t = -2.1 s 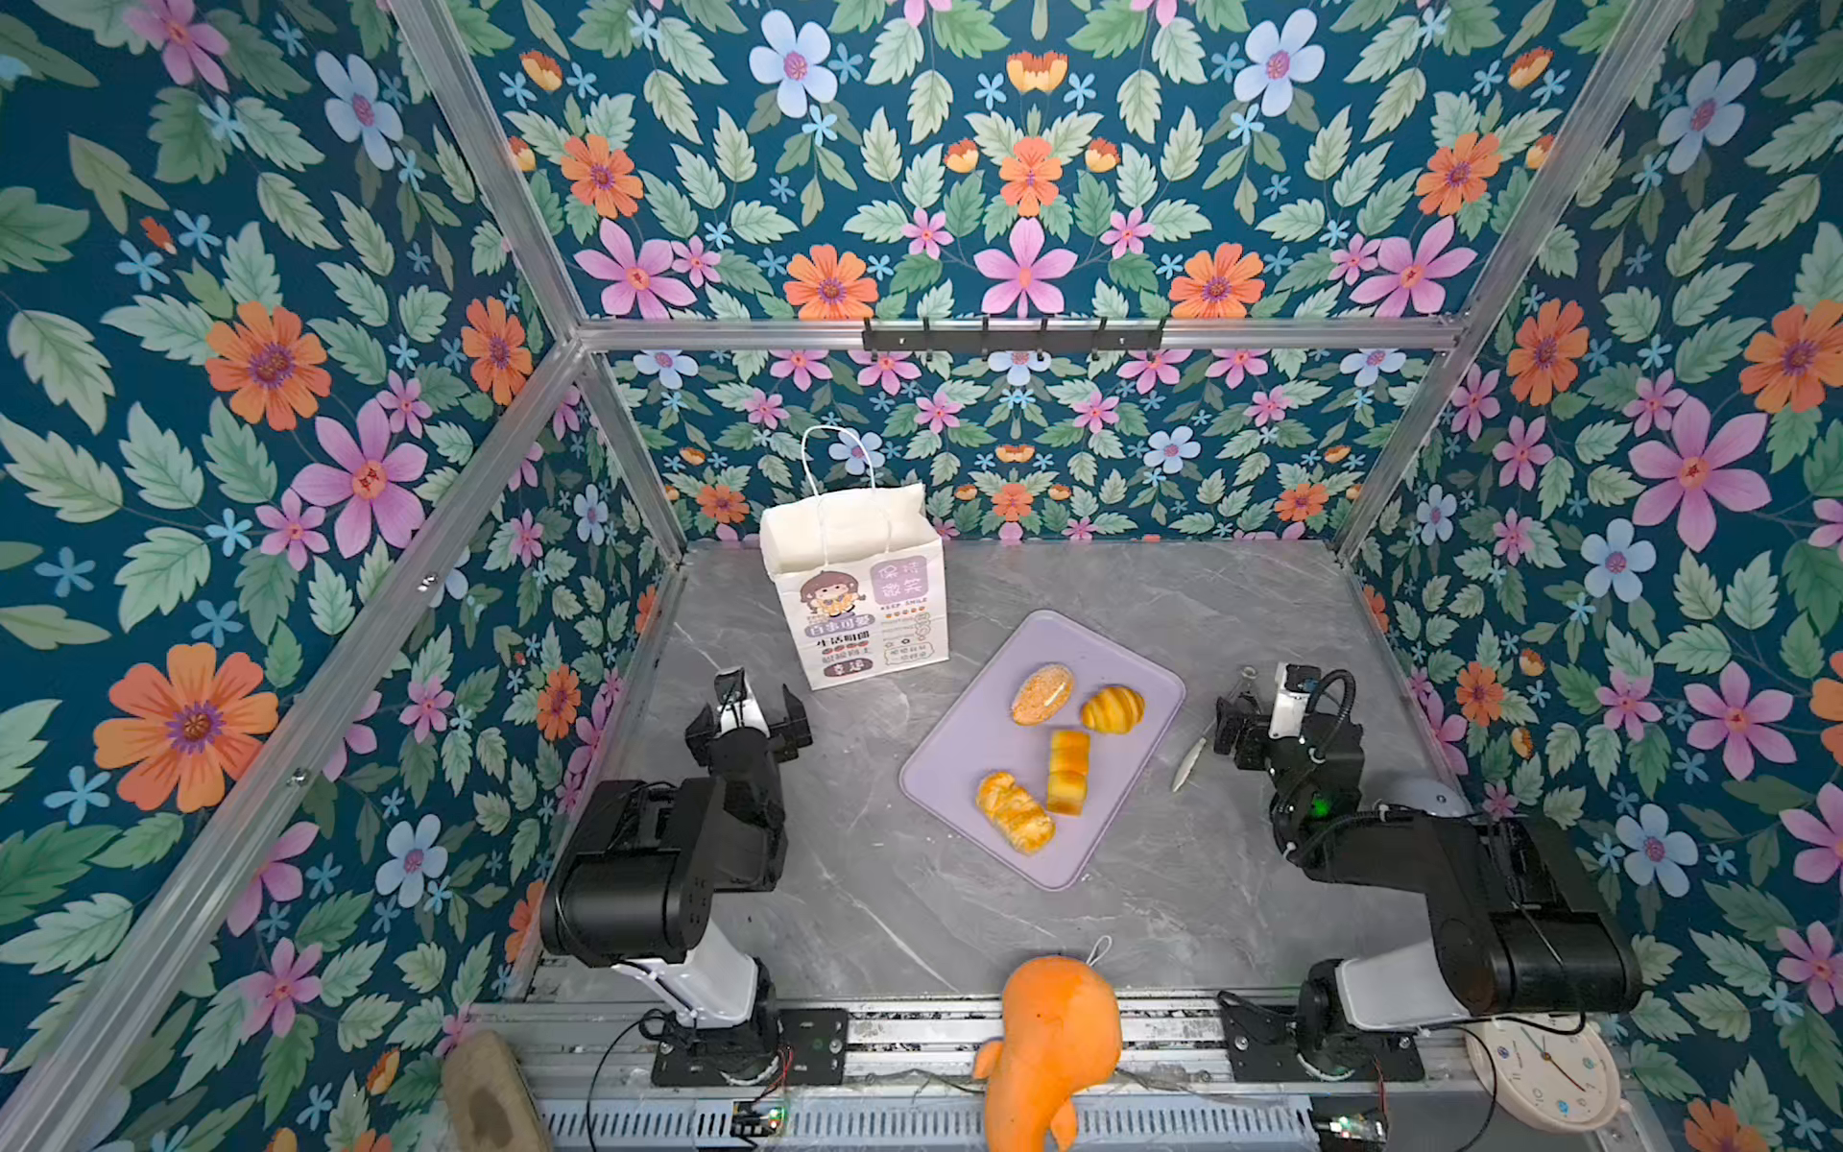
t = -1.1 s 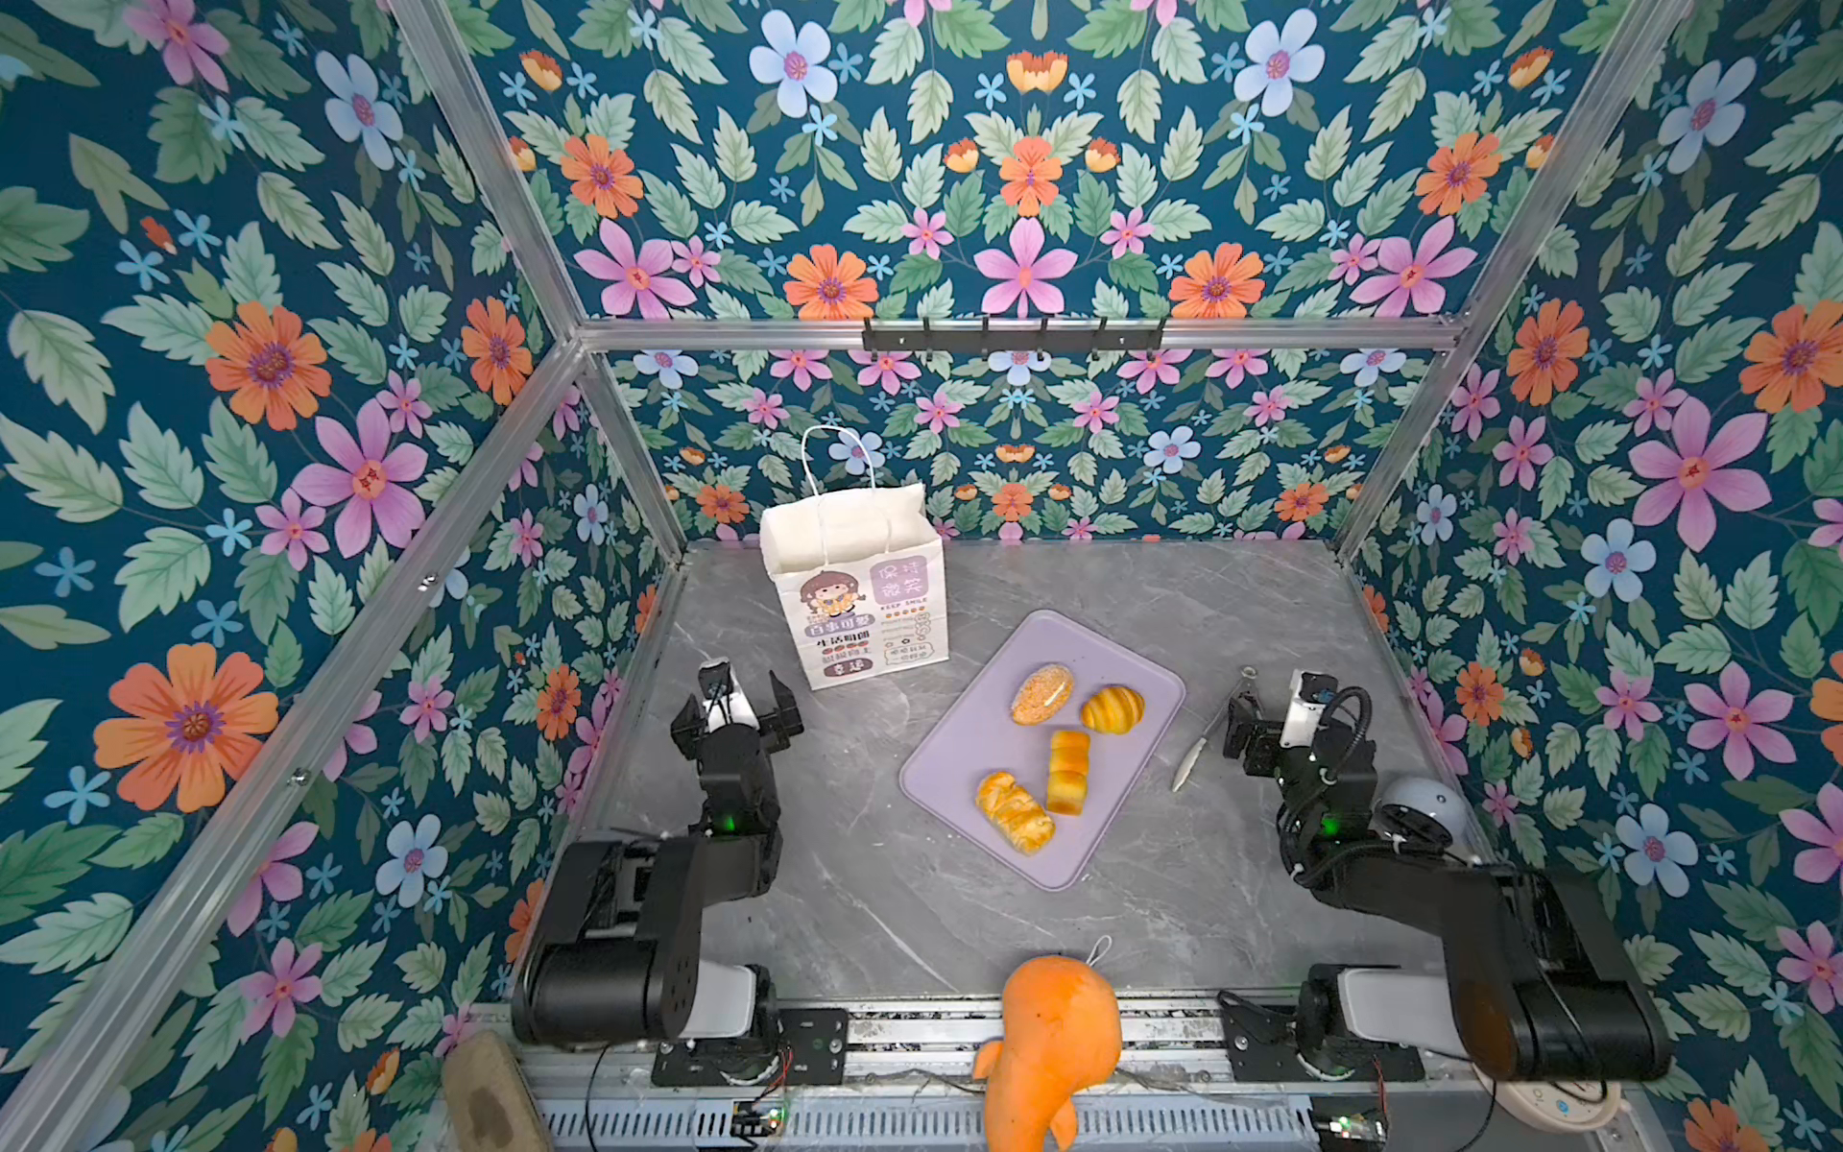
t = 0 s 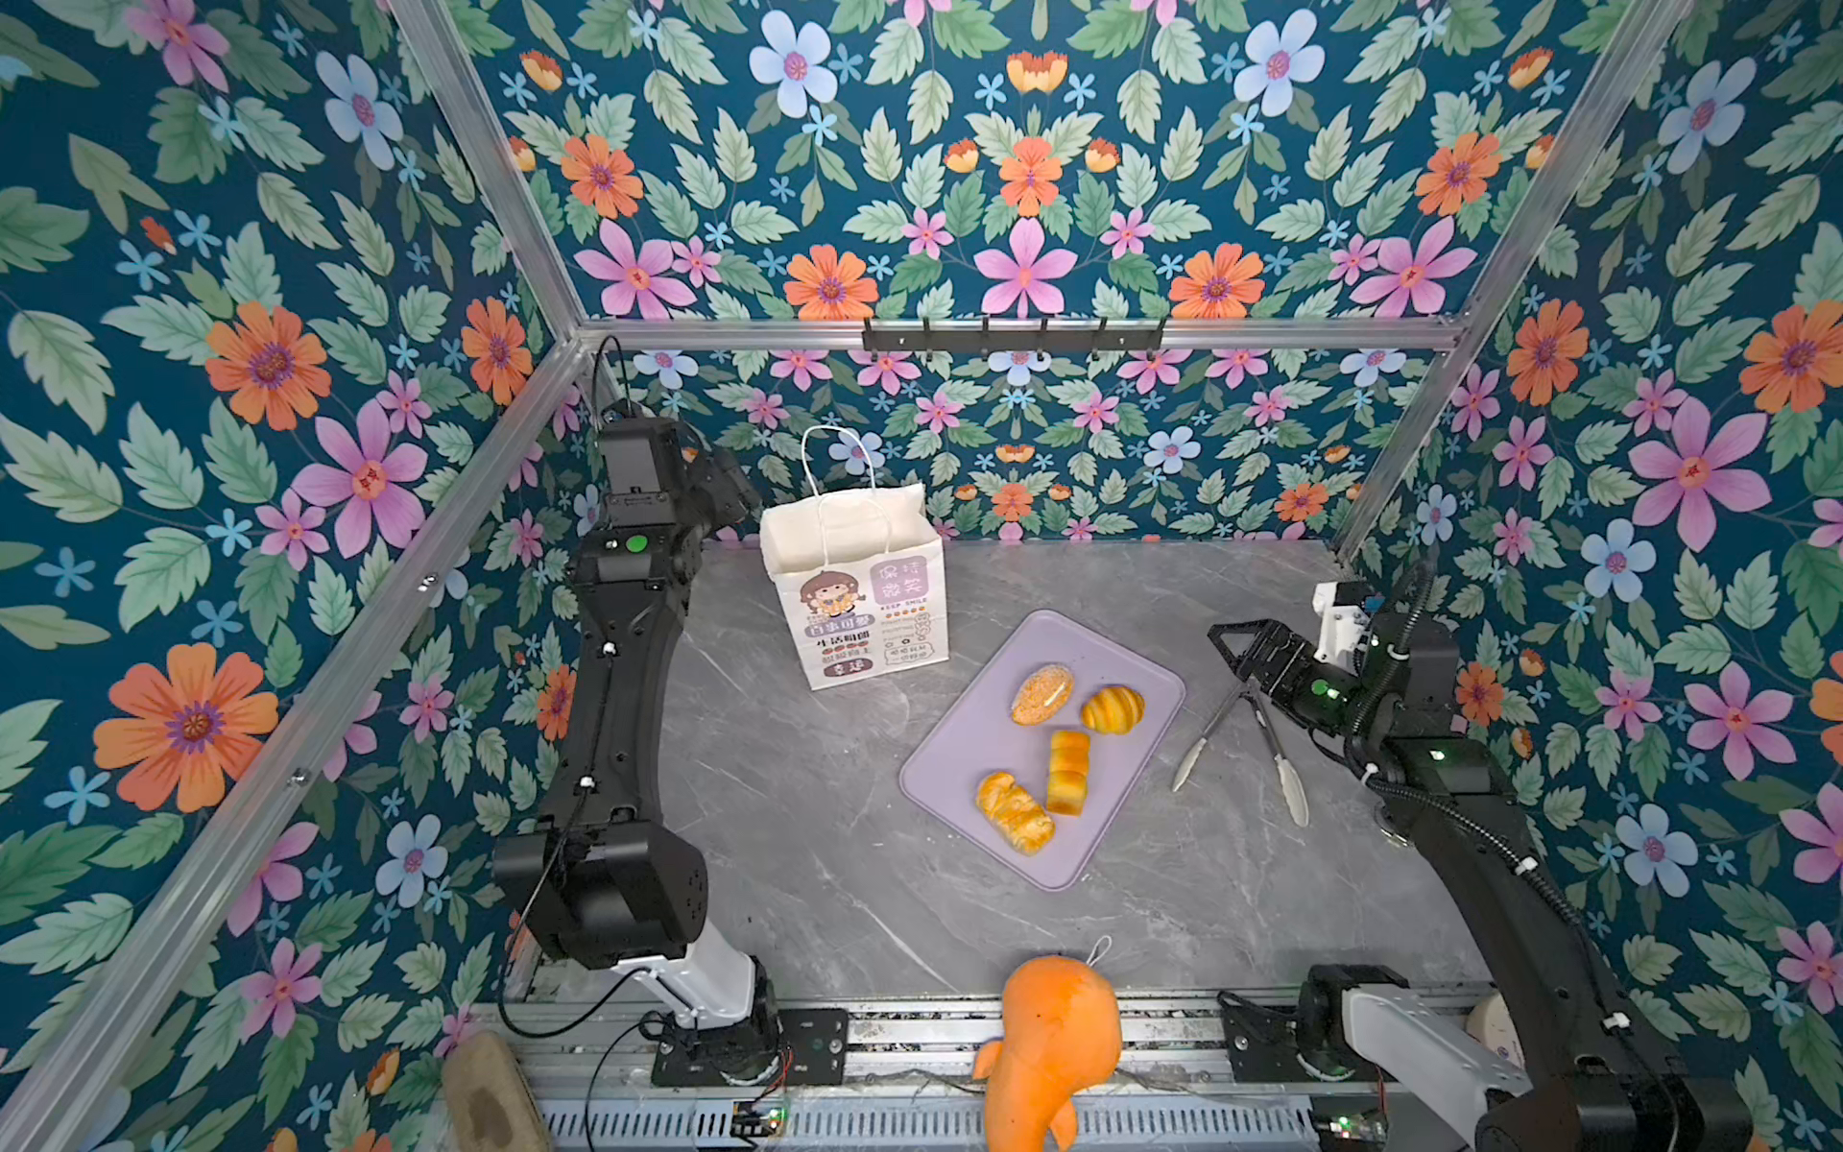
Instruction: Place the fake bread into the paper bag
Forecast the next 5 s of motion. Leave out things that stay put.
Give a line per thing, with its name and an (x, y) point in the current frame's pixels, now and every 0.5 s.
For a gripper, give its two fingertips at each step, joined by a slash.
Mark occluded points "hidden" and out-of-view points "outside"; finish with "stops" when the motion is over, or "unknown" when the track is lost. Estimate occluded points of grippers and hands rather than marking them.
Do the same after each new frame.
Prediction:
white printed paper bag: (858, 588) (858, 589) (858, 593) (841, 653) (825, 696) (816, 707) stops
left gripper: (729, 478)/(763, 504) (755, 510)/(773, 536) (767, 535)/(782, 556) (754, 608)/(766, 626) (742, 662)/(753, 682) (709, 634)/(733, 656) (715, 571)/(743, 605) (921, 554)/(900, 616) (1052, 567)/(1023, 615) (1072, 564)/(1040, 609) (1090, 562)/(1056, 605)
right gripper: (1209, 628)/(1247, 685) (1193, 651)/(1234, 700) (1182, 659)/(1225, 708) (1171, 665)/(1216, 711) (1162, 665)/(1211, 711) (1179, 678)/(1217, 719) (1214, 695)/(1232, 731) (1257, 702)/(1254, 741) (1263, 709)/(1259, 746) stops

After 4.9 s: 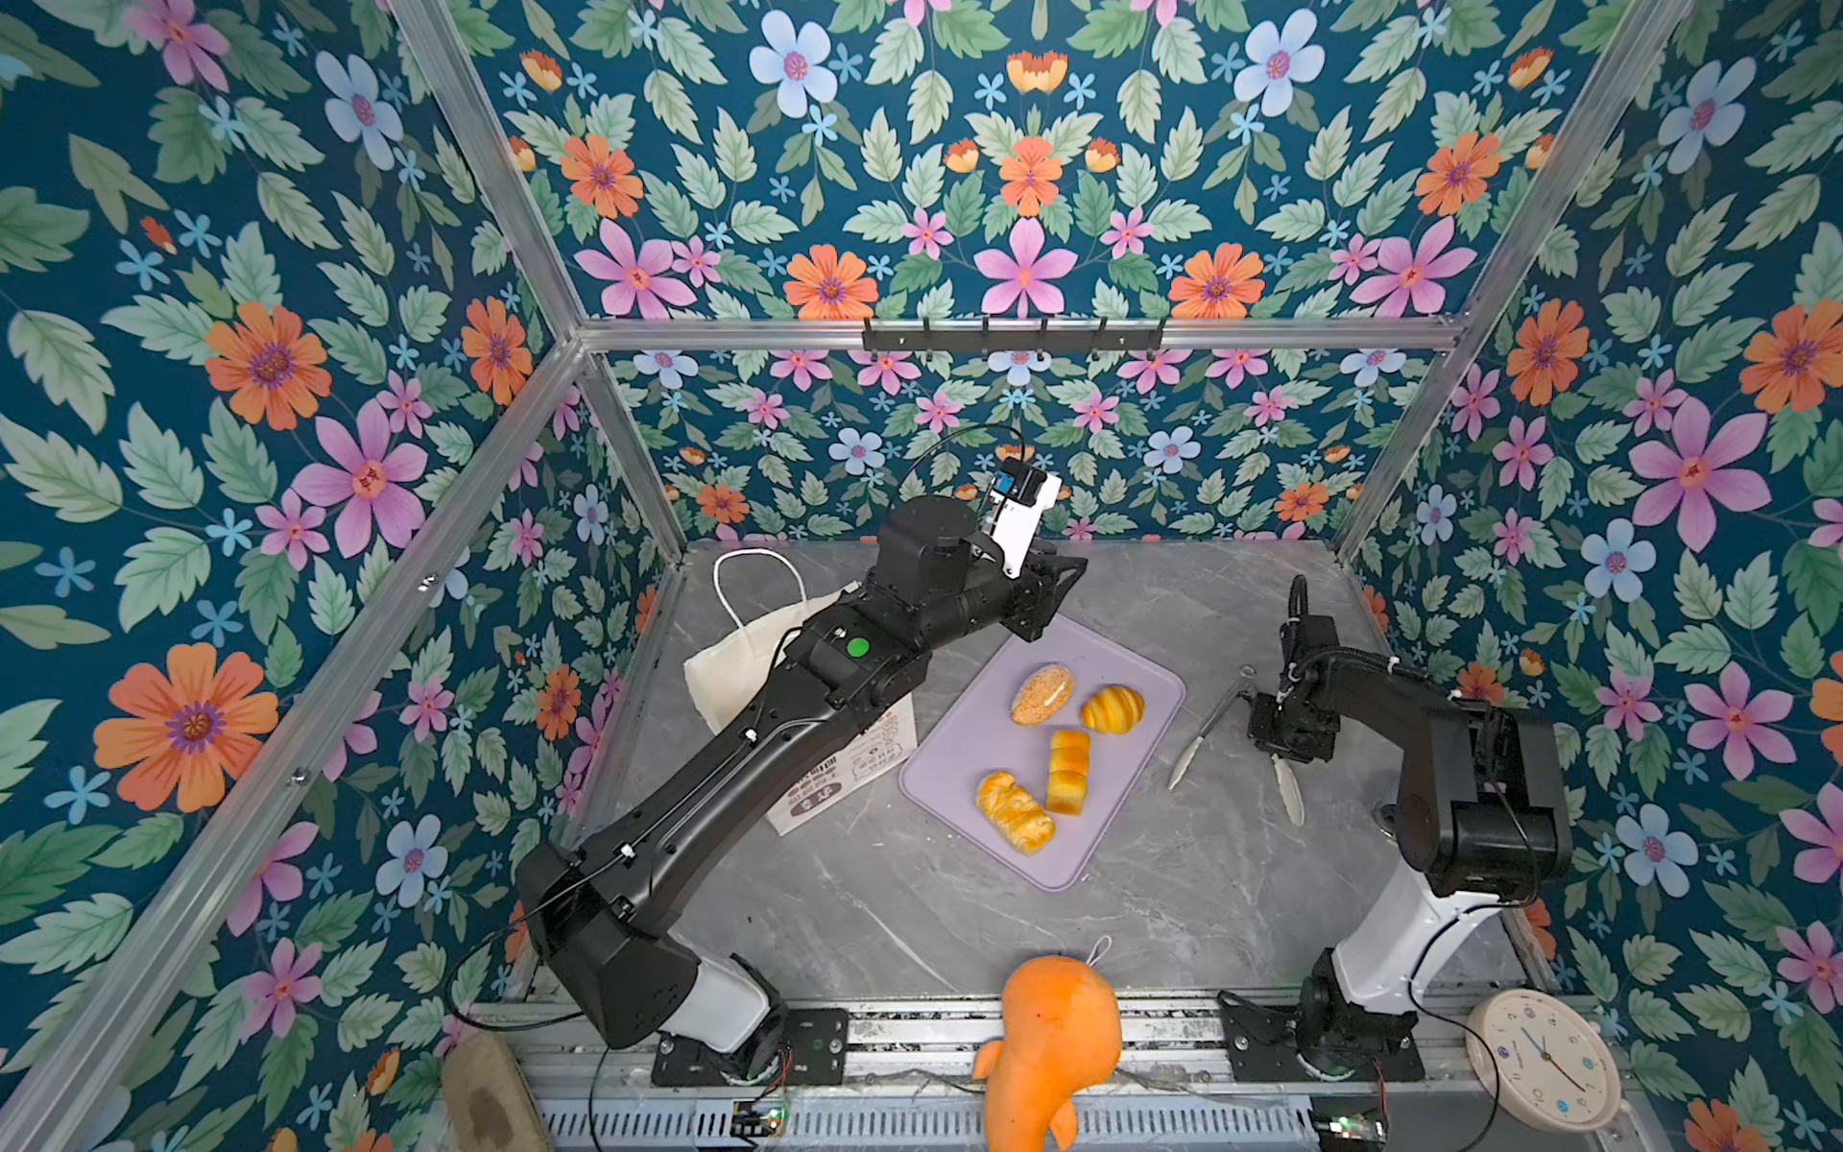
metal tongs with white tips: (1241, 743) (1238, 737) (1244, 743) (1244, 746) (1244, 732) (1246, 643) (1207, 623) (1174, 648) (1169, 665) (1157, 646) (1064, 690)
left gripper: (1088, 562)/(1054, 605) (1097, 564)/(1063, 608) (1097, 564)/(1063, 608) (1094, 570)/(1060, 613) (1094, 567)/(1060, 613) (1118, 565)/(1089, 599) (1156, 593)/(1140, 611) (1184, 652)/(1175, 672) (1189, 685)/(1178, 697) (1168, 671)/(1159, 683) (1070, 697)/(1051, 720)
right gripper: (1256, 717)/(1267, 749) (1261, 714)/(1276, 743) (1261, 711)/(1276, 737) (1258, 723)/(1276, 752) (1261, 726)/(1276, 749) (1266, 659)/(1276, 677) (1217, 626)/(1224, 644) (1190, 632)/(1189, 655) (1195, 639)/(1187, 665) (1193, 630)/(1182, 701) (1203, 641)/(1175, 719)

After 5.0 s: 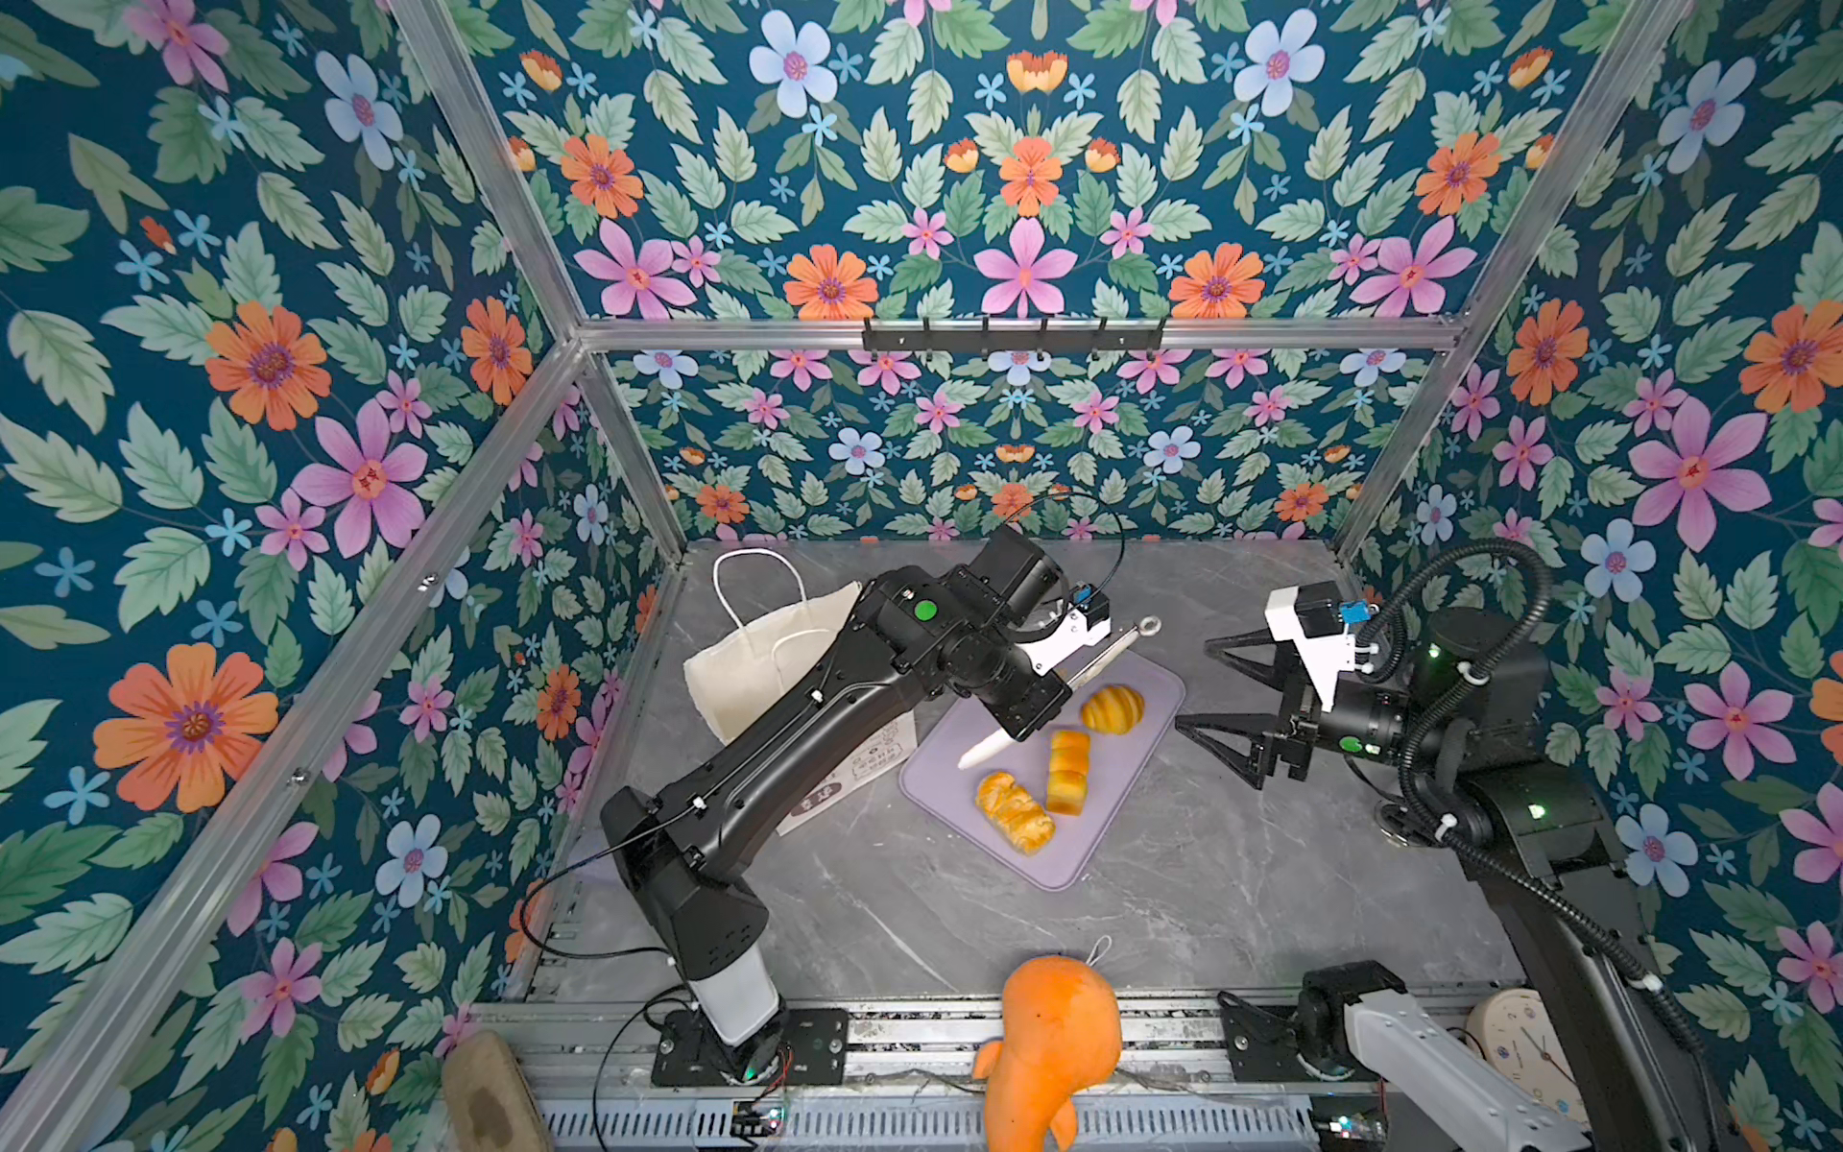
metal tongs with white tips: (1057, 694) (1049, 745) (1052, 766) (1046, 766) (1051, 763) (1057, 760) (1057, 756) (1056, 750) (1055, 745) (1060, 746) (1068, 752)
left gripper: (1063, 700)/(1042, 723) (1059, 745)/(1039, 768) (1066, 767)/(1045, 787) (1055, 770)/(1033, 790) (1049, 774)/(1028, 792) (1056, 768)/(1035, 788) (1059, 765)/(1037, 785) (1059, 759)/(1040, 779) (1066, 756)/(1050, 774) (1048, 756)/(1037, 773) (1051, 768)/(1039, 786)
right gripper: (1204, 642)/(1175, 720) (1161, 628)/(1140, 710) (1116, 681)/(1102, 753) (1110, 698)/(1098, 769) (1114, 702)/(1103, 769) (1118, 706)/(1104, 766) (1111, 711)/(1100, 755) (1109, 720)/(1101, 750) (1111, 729)/(1105, 756) (1117, 738)/(1109, 764) (1120, 743)/(1112, 769)

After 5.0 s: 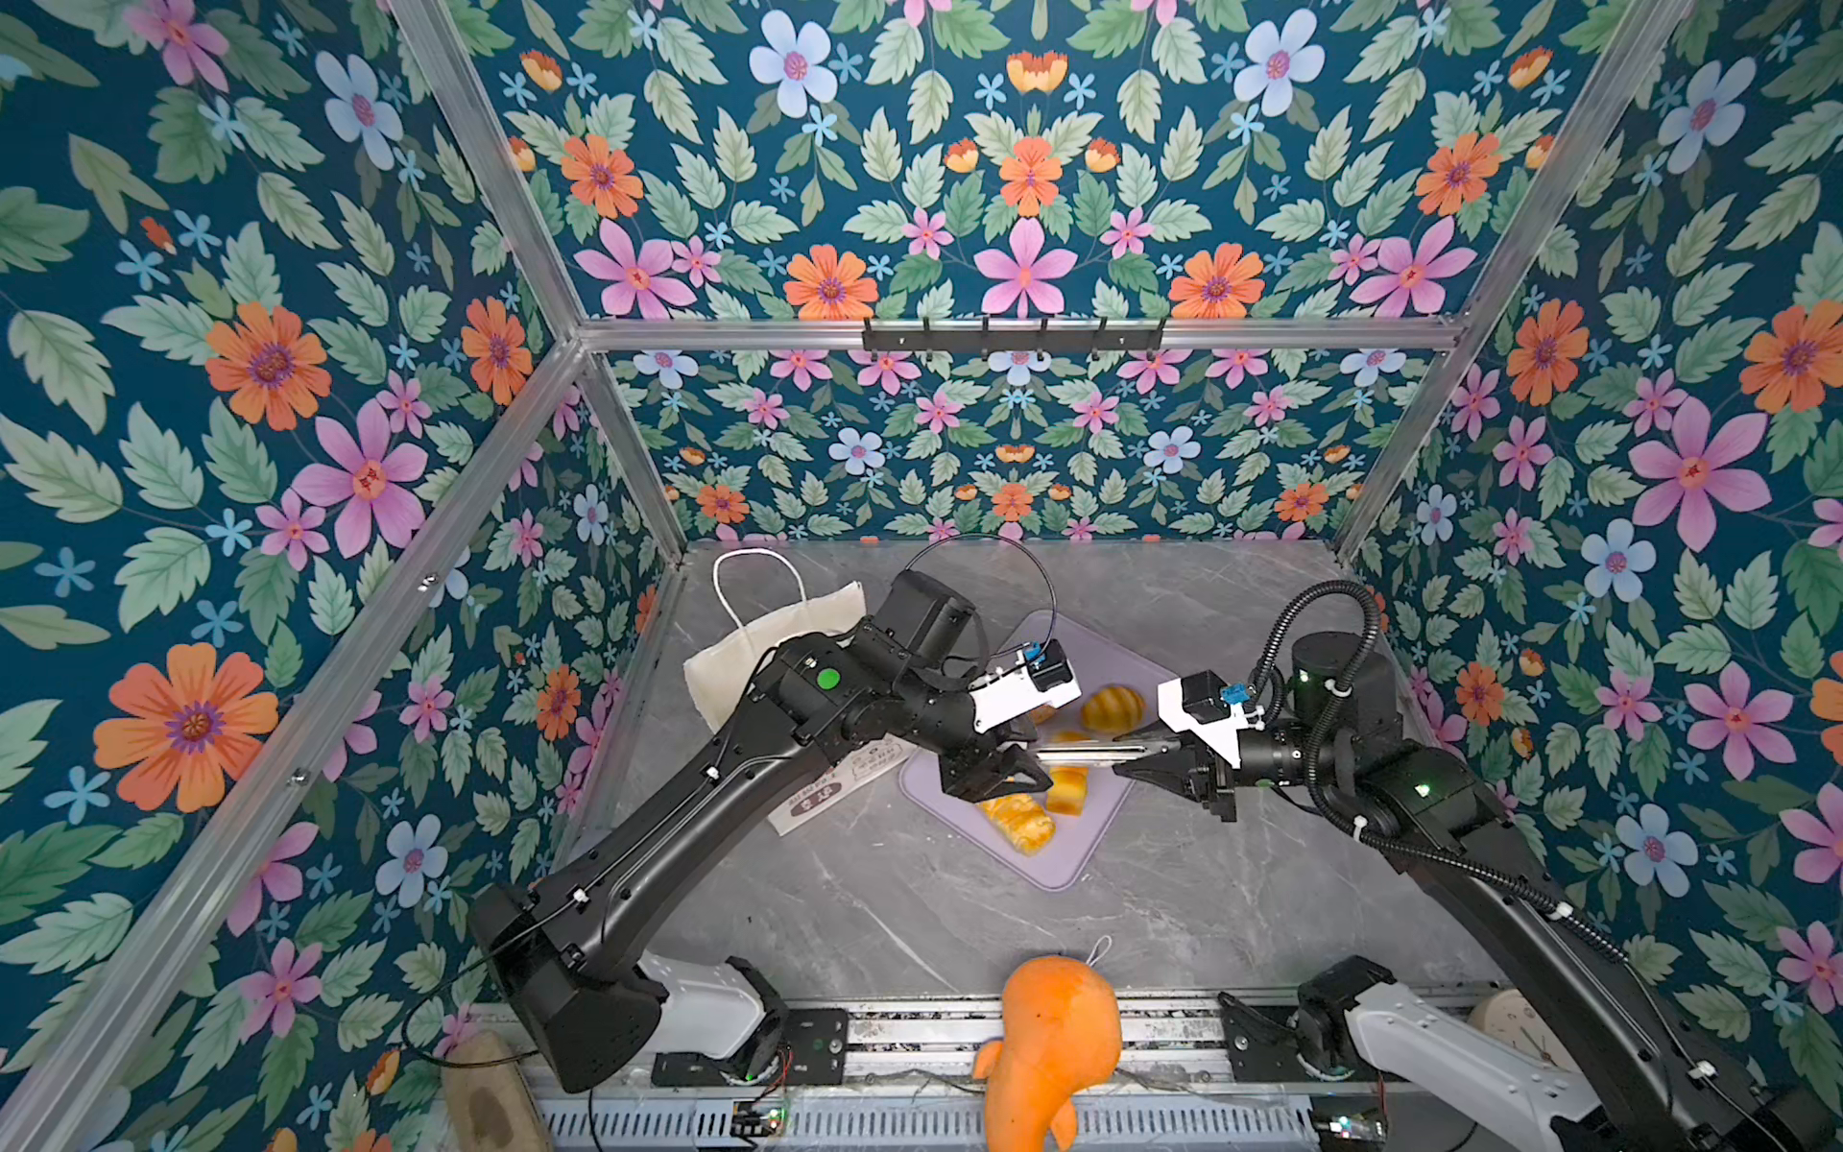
right gripper: (1120, 743)/(1112, 769) (1120, 740)/(1112, 769) (1113, 724)/(1104, 766) (1115, 703)/(1105, 754) (1138, 693)/(1132, 752) (1136, 687)/(1132, 748) (1133, 693)/(1131, 748) (1106, 726)/(1106, 775) stops

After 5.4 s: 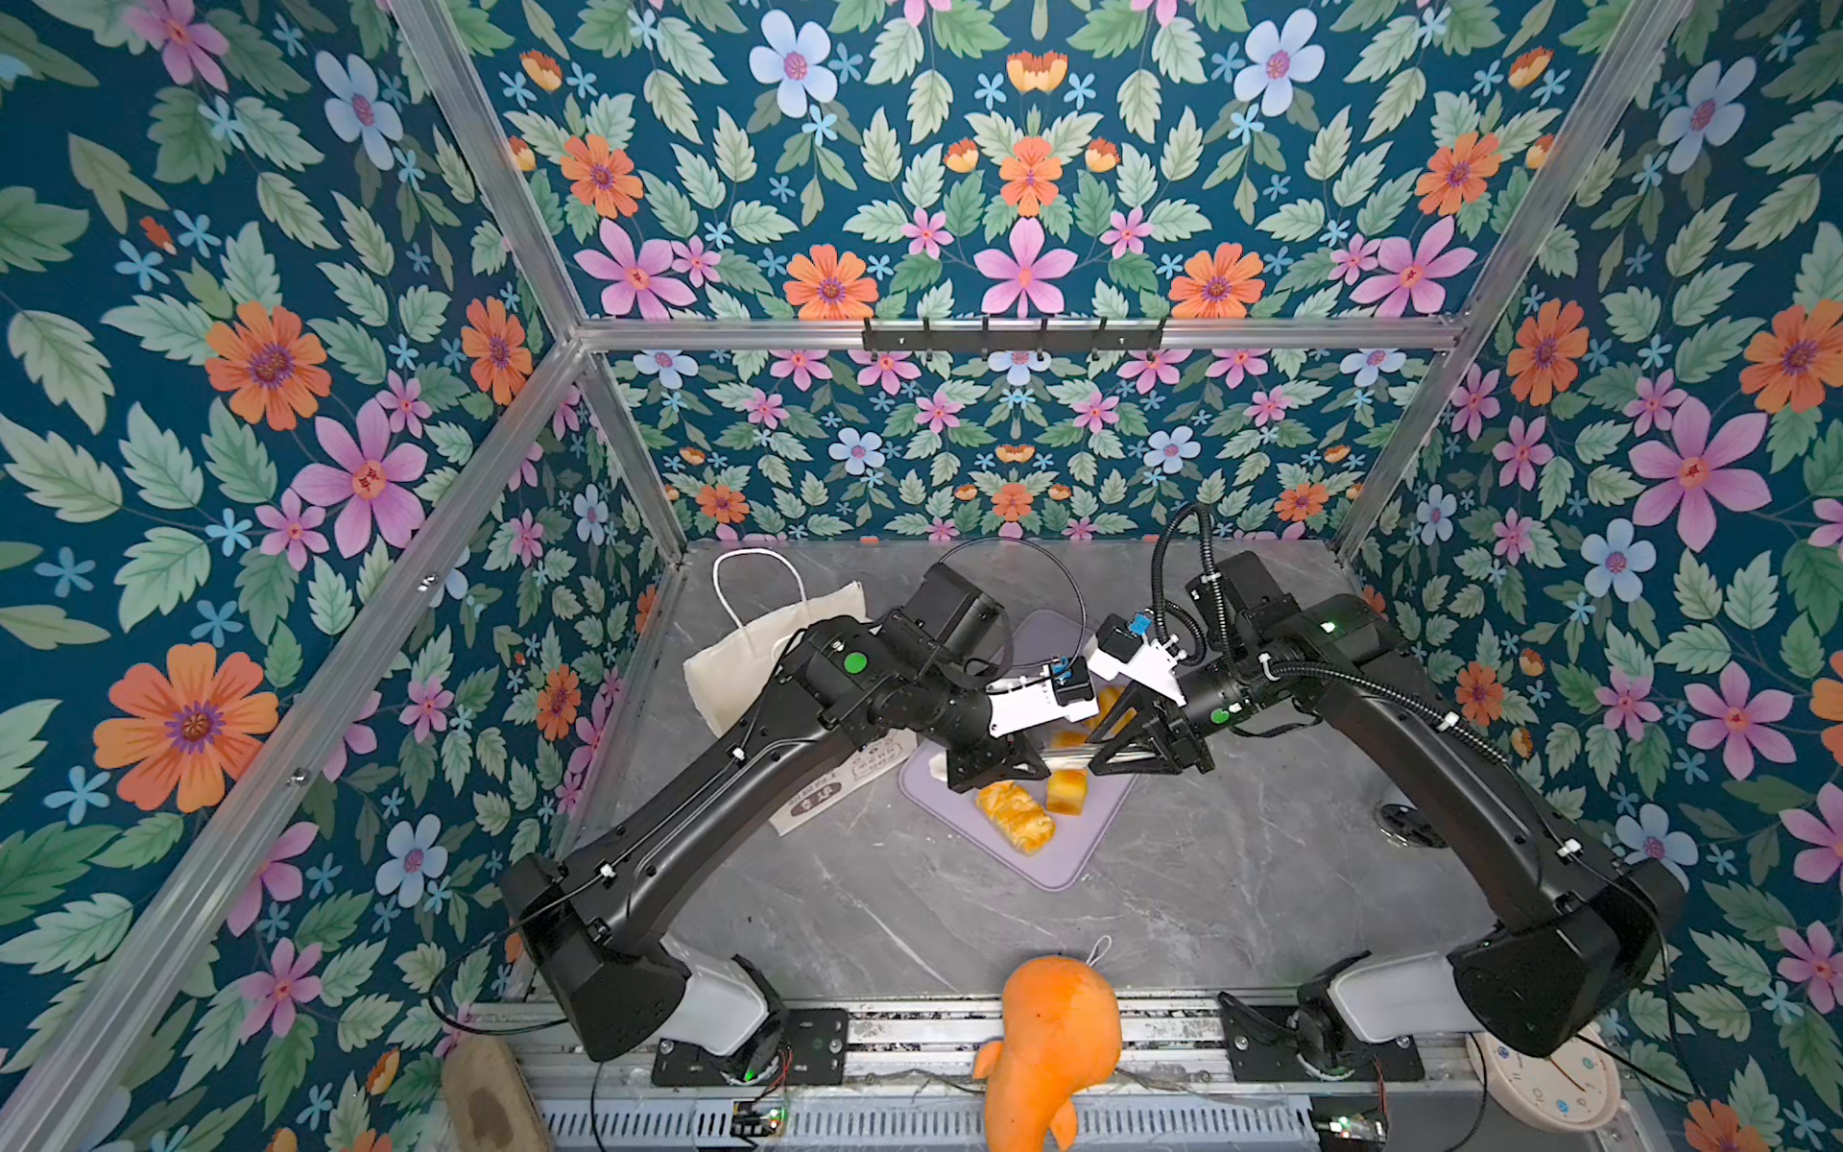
metal tongs with white tips: (1048, 757) (1048, 753) (1064, 754) (1108, 746) (1148, 745) (1147, 761) (1132, 779) (1116, 785) (1106, 783) stops
left gripper: (1045, 760)/(1034, 780) (1041, 741)/(1043, 773) (1003, 684)/(1030, 724) (968, 644)/(1012, 687) stops
right gripper: (1091, 734)/(1088, 769) (1091, 739)/(1086, 767) (1101, 752)/(1095, 772) (1136, 757)/(1130, 773) (1165, 751)/(1157, 767) (1158, 762)/(1149, 781) (1139, 776)/(1130, 796) (1118, 777)/(1110, 799) (1105, 773)/(1096, 798) stops

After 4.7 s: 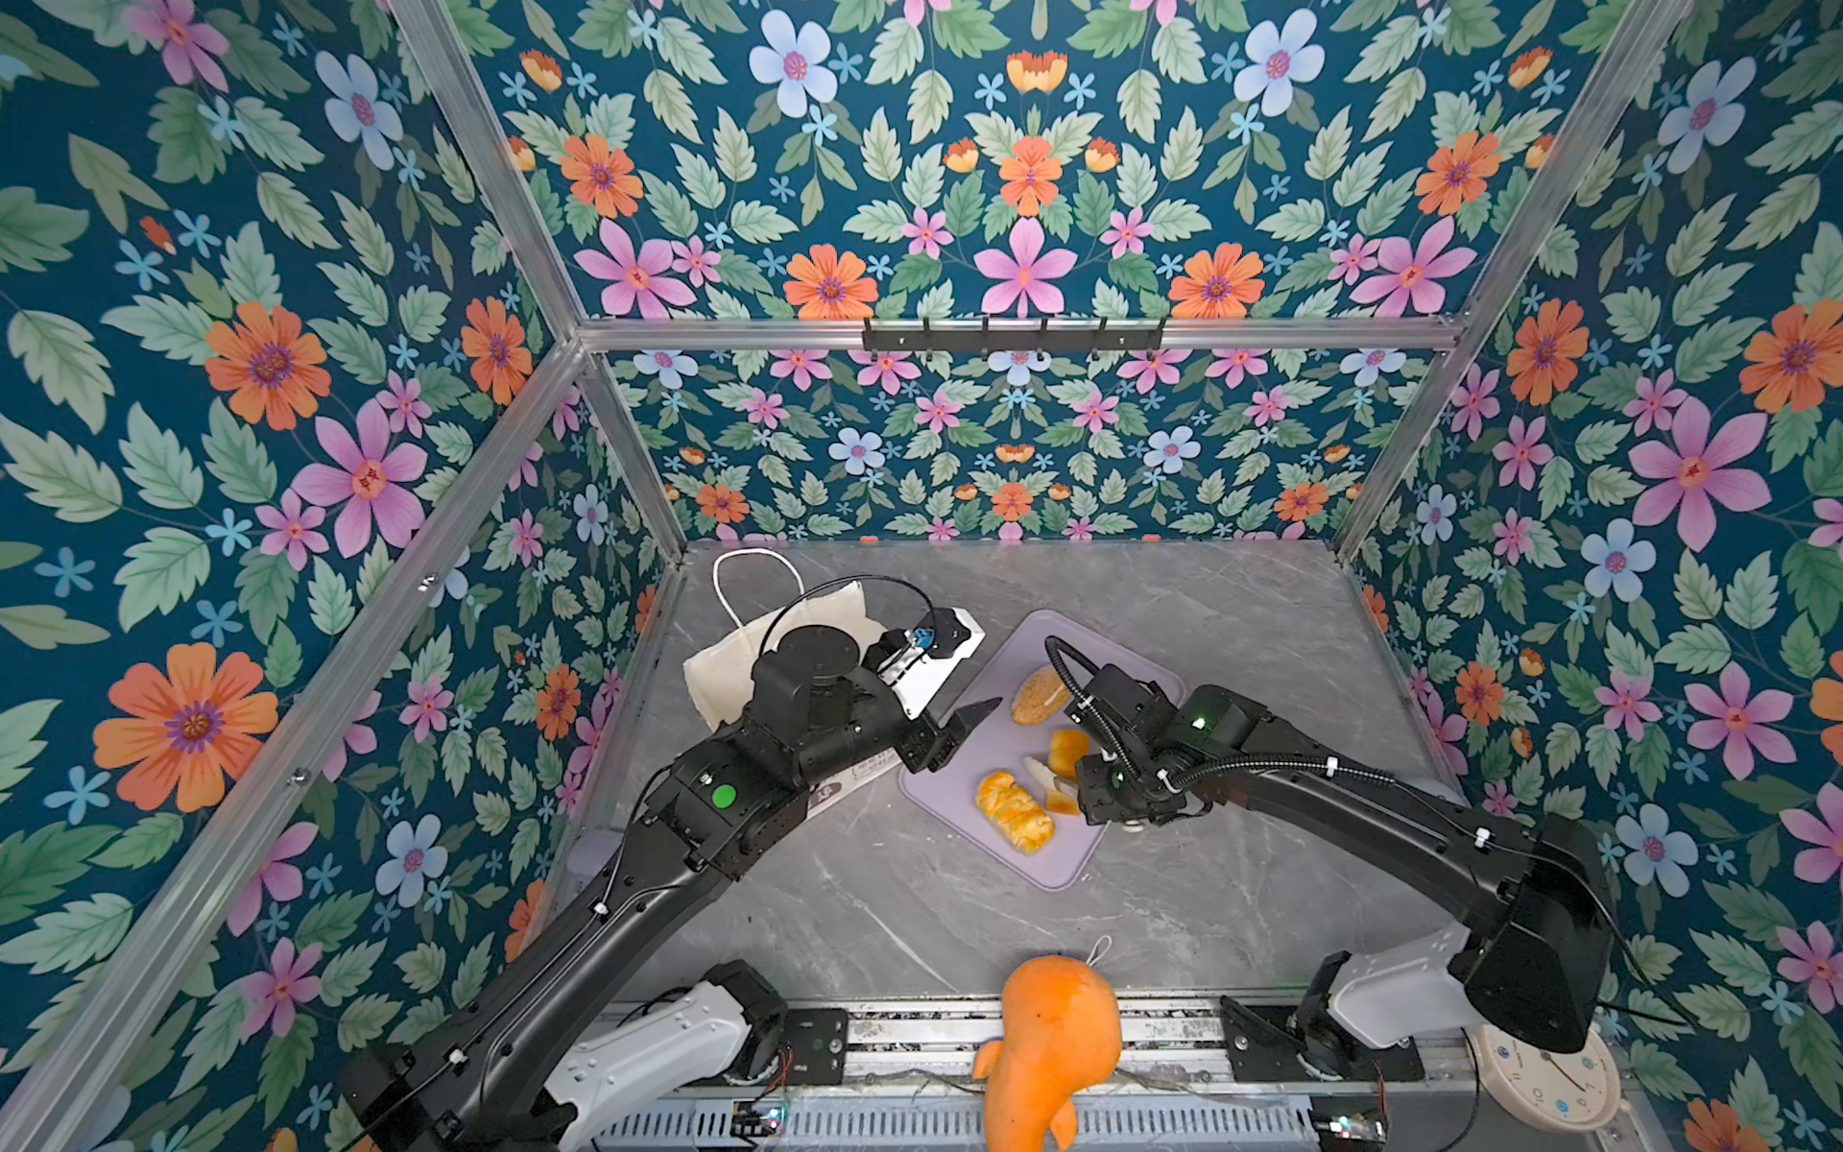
metal tongs with white tips: (1097, 780) (1102, 776) (1103, 732) (1091, 621) (1020, 549) (945, 579) (912, 580) (907, 586) (902, 592) (896, 600) (891, 609)
rectangular ridged yellow bread: (1068, 769) (1066, 759) (1059, 706) (1043, 590) (966, 526) (884, 569) (848, 575) (843, 583) (838, 591) (834, 600) (830, 609)
left gripper: (959, 657)/(1002, 700) (949, 633)/(995, 676) (856, 579)/(912, 599) (714, 596)/(762, 613) (676, 674)/(726, 698) (689, 669)/(727, 698) (715, 650)/(732, 676) (718, 646)/(734, 671) (721, 642)/(736, 665) (725, 634)/(739, 657) (730, 622)/(745, 642)
right gripper: (1088, 772)/(1080, 798) (1093, 767)/(1085, 788) (1107, 729)/(1098, 748) (1113, 630)/(1105, 646) (1054, 557)/(1049, 574) (1005, 583)/(999, 598) (981, 577)/(975, 594) (975, 581)/(969, 597) (968, 585)/(963, 600) (960, 590)/(955, 605) (950, 598)/(944, 612)

